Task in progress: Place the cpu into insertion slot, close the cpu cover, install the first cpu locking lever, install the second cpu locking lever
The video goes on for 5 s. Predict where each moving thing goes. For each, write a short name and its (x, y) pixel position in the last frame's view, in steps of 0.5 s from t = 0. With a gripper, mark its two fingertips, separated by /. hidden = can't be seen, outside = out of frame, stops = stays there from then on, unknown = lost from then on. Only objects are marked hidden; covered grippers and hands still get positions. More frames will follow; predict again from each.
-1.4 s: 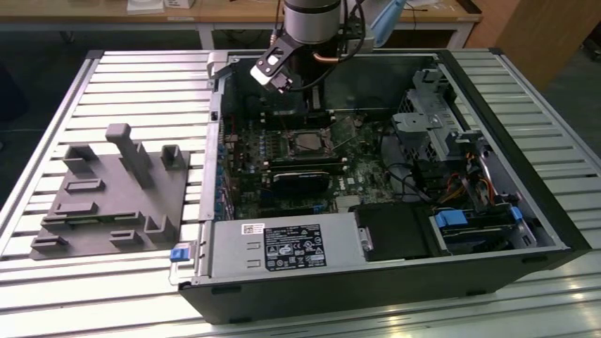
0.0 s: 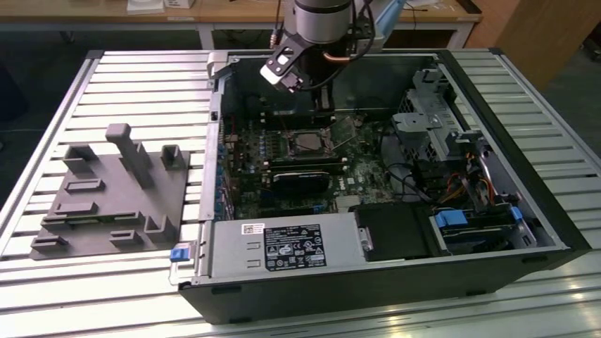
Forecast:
gripper: (319, 127)/(319, 127) (328, 127)/(328, 127) (336, 127)/(336, 126) (345, 126)/(345, 126) (353, 126)/(353, 126) (361, 125)/(361, 125) (363, 126)/(363, 125) (364, 127)/(364, 127) (363, 130)/(363, 130) stops

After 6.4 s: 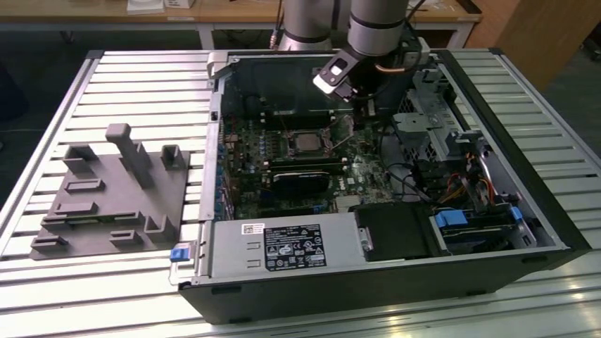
metal cpu locking lever: (343, 142) (340, 140) (337, 140) (334, 139) (331, 138) (328, 138) (326, 139) (323, 139) stops
gripper: (356, 133)/(356, 132) (352, 133)/(352, 133) (348, 133)/(348, 133) (342, 134)/(342, 133) (337, 134)/(337, 134) (331, 134)/(331, 134) (327, 134)/(327, 134) (323, 135)/(323, 135) (317, 135)/(317, 135) stops

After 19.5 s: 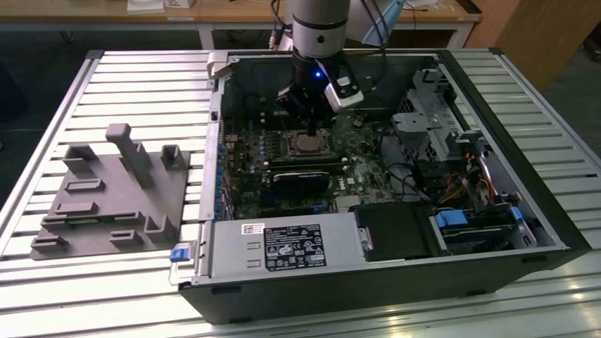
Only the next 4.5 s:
gripper: (312, 138)/(312, 138) (313, 134)/(312, 134) (313, 132)/(313, 132) (313, 132)/(313, 132) (308, 132)/(308, 132) (298, 132)/(298, 132) (289, 133)/(288, 133) (280, 133)/(280, 133) (276, 133)/(275, 133) (274, 127)/(273, 127)

